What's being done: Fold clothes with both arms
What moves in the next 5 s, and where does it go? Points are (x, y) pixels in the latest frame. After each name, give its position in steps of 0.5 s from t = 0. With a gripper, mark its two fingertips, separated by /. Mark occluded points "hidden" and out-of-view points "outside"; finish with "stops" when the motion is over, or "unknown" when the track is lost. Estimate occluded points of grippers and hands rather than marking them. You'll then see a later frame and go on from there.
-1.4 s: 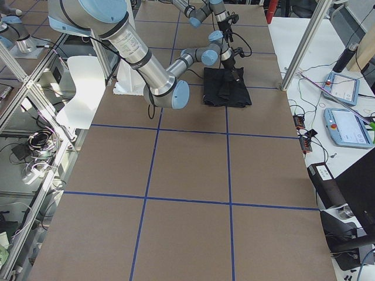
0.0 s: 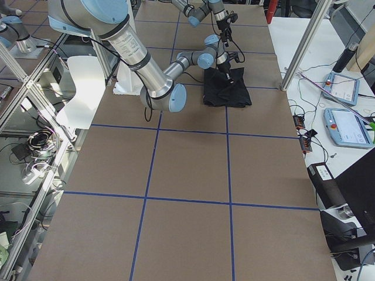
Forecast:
robot's left gripper: (231, 42)/(227, 47) (231, 42)/(227, 48) (231, 42)/(227, 47) (227, 34)/(223, 40) (226, 15)/(220, 22) outside/(220, 5) outside outside stops
robot's right gripper: (233, 85)/(233, 85) (243, 90)/(243, 90) (244, 82)/(244, 86) (236, 76)/(236, 85) (223, 83)/(225, 92) (215, 103)/(219, 116) (199, 153)/(204, 171) (185, 184)/(188, 205) (180, 193)/(181, 215) (175, 196)/(175, 219) (175, 197)/(175, 220)

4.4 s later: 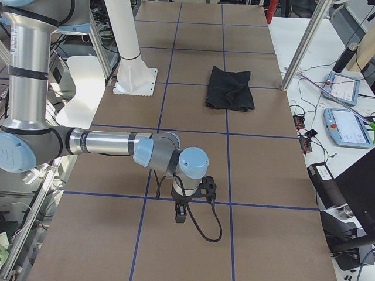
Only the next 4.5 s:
robot's right gripper: (177, 195)/(177, 217) (174, 197)/(174, 220) (185, 193)/(186, 215) (193, 186)/(196, 206) (191, 185)/(195, 205) (189, 186)/(192, 207) stops

